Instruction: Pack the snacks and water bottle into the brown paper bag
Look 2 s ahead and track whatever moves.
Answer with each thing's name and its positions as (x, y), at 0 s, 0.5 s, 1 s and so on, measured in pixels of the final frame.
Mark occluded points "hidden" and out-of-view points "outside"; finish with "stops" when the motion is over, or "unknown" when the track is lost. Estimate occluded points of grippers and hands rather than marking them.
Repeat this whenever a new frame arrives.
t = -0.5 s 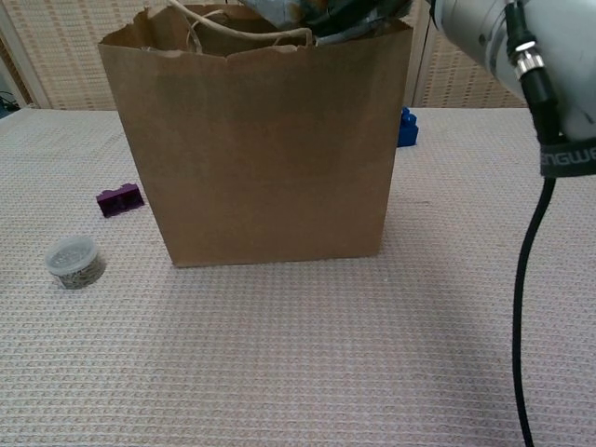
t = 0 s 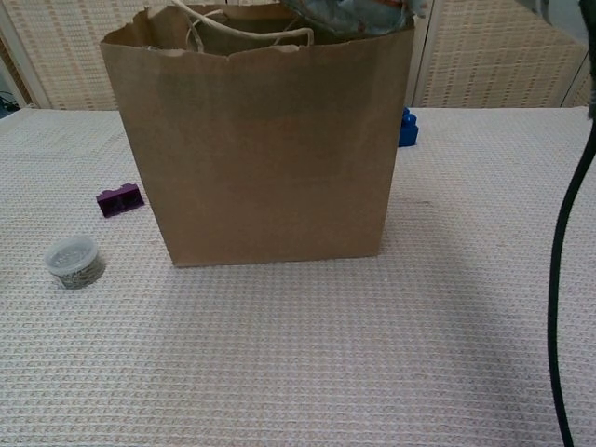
light blue snack packet: (350, 7) (359, 6) (251, 28) hidden hidden

